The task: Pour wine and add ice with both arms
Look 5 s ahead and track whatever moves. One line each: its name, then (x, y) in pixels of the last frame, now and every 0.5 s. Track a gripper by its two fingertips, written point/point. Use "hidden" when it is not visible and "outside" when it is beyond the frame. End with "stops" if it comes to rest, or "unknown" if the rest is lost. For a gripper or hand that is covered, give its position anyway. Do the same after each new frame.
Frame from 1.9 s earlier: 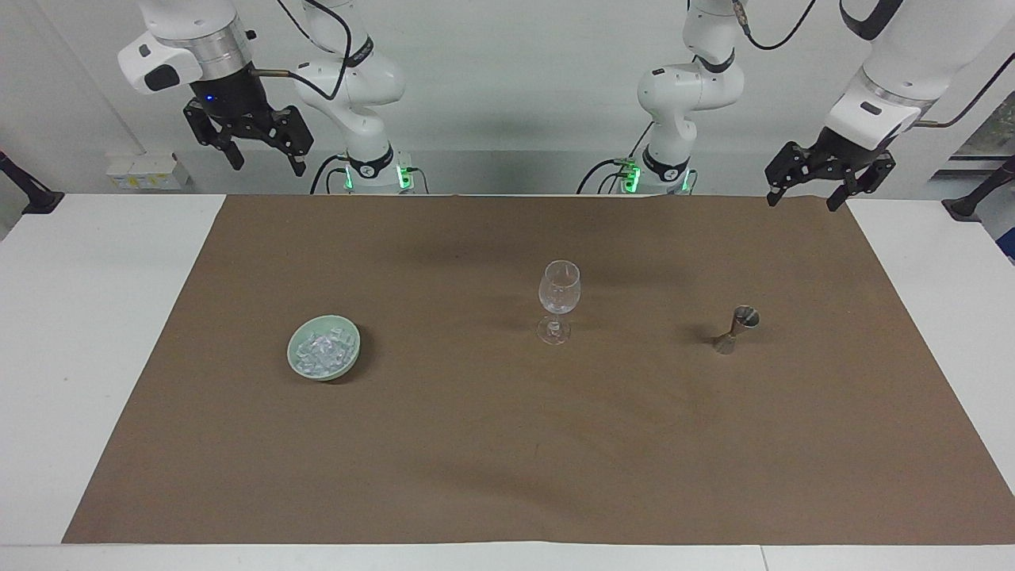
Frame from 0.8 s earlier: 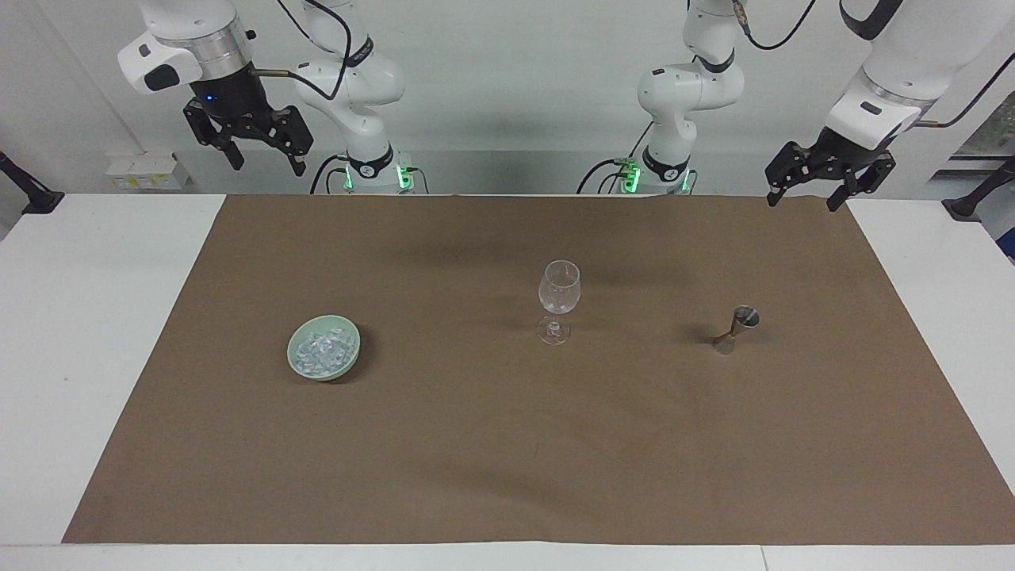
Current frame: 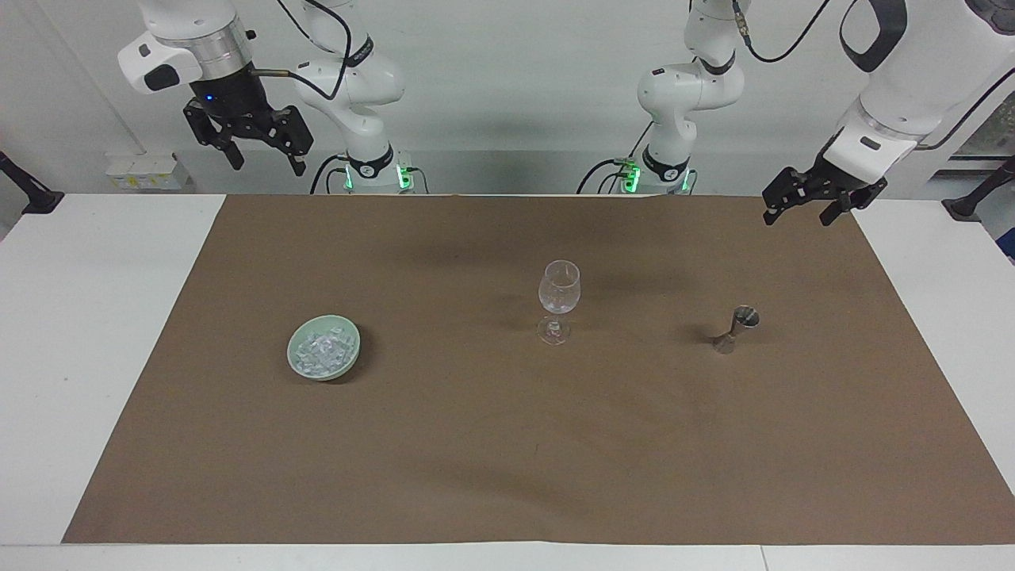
robot's left gripper: (770, 221)/(822, 221) (782, 243)/(829, 238) (800, 268)/(827, 250) (830, 288)/(833, 258) (819, 316)/(810, 277) (810, 335)/(798, 294) (787, 350)/(774, 309) (789, 348)/(776, 307) (781, 347)/(767, 306) (772, 346)/(757, 308) (762, 348)/(746, 310)

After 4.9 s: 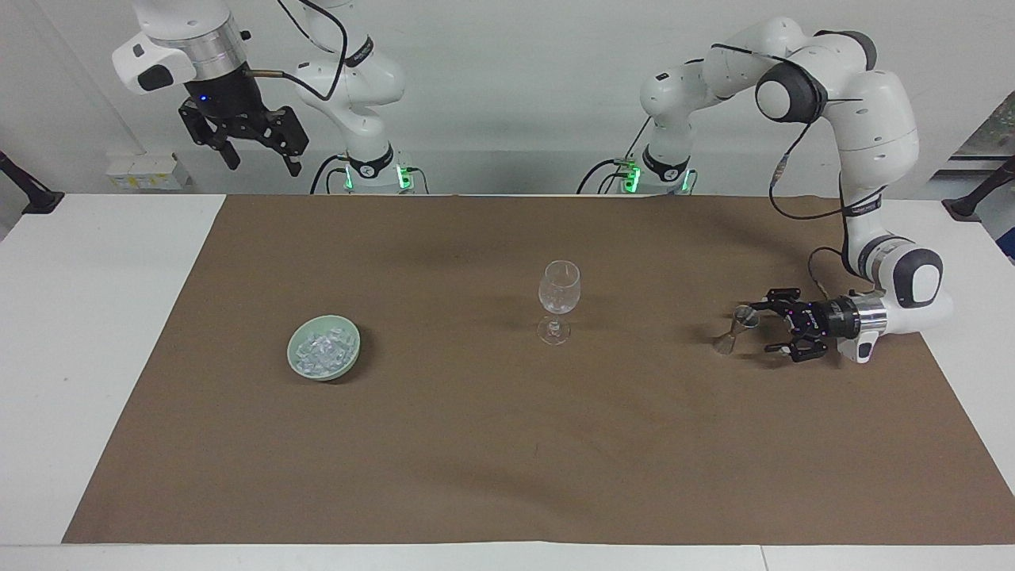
robot's left gripper: (765, 348)/(750, 310) (756, 348)/(741, 311) (752, 348)/(738, 311) (748, 349)/(734, 311) (745, 349)/(731, 311) (744, 348)/(730, 312) (741, 347)/(729, 314) (740, 346)/(729, 316) (735, 342)/(728, 321) stops

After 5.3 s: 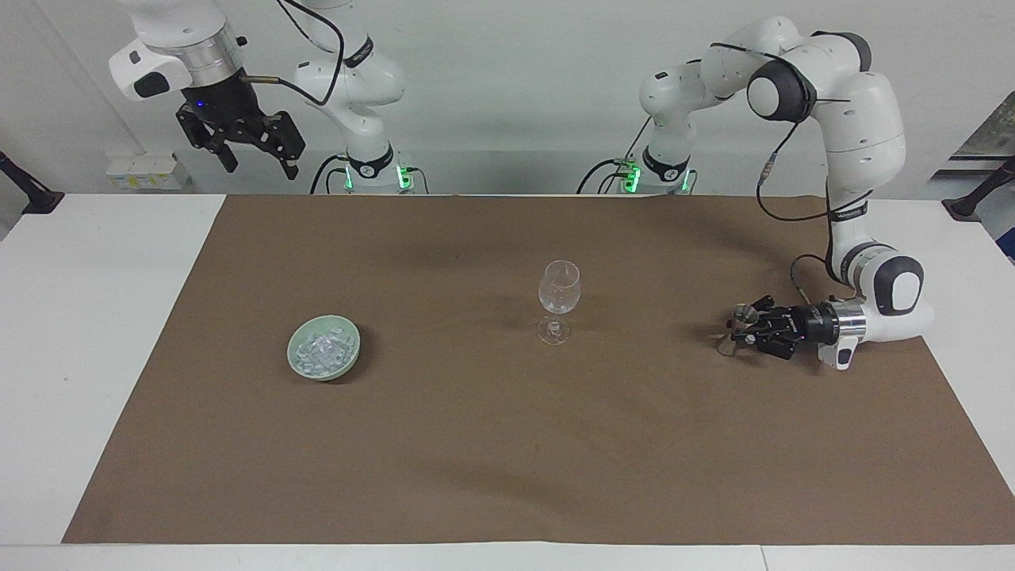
metal jigger: (736, 330) (738, 328) (750, 318) (760, 303) (751, 293) (730, 290) (697, 280) (661, 272) (633, 268) (622, 265) (606, 258)
robot's left gripper: (732, 337)/(729, 326) (737, 333)/(733, 323) (753, 320)/(749, 310) (761, 304)/(756, 293) (742, 301)/(738, 289) (722, 299)/(718, 286) (692, 284)/(688, 272) (650, 287)/(647, 275) (627, 279)/(624, 267) (610, 271)/(607, 259) (599, 269)/(596, 257)

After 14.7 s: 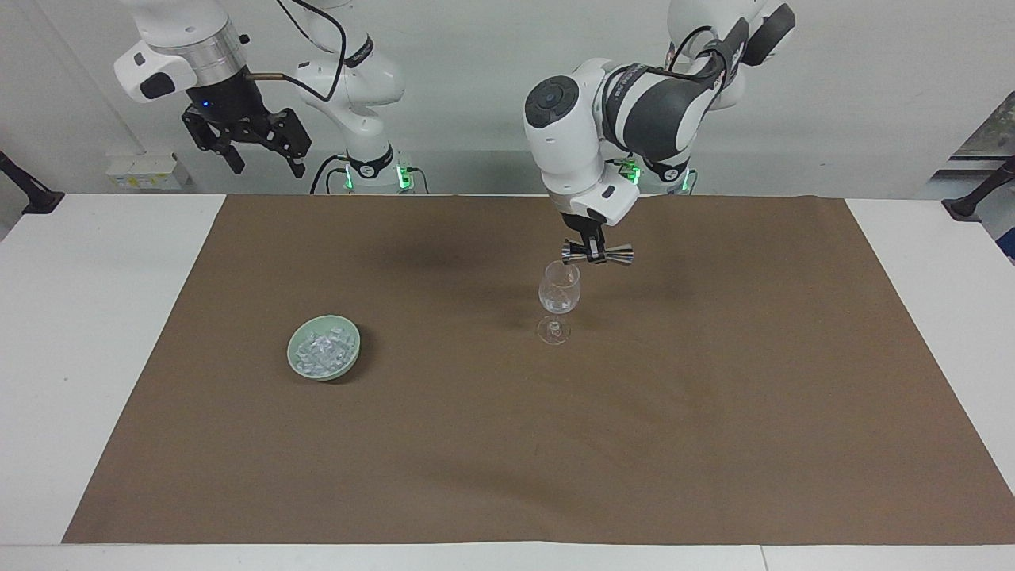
metal jigger: (598, 254) (596, 251) (598, 252) (598, 252) (595, 250) (595, 249) (605, 250) (624, 251) (665, 255) (715, 260) (753, 268)
robot's left gripper: (601, 262)/(599, 252) (600, 260)/(598, 250) (602, 259)/(601, 249) (602, 260)/(600, 250) (599, 259)/(598, 249) (598, 257)/(597, 248) (602, 255)/(602, 245) (622, 261)/(622, 250) (665, 263)/(666, 252) (716, 269)/(716, 259) (752, 281)/(753, 271)

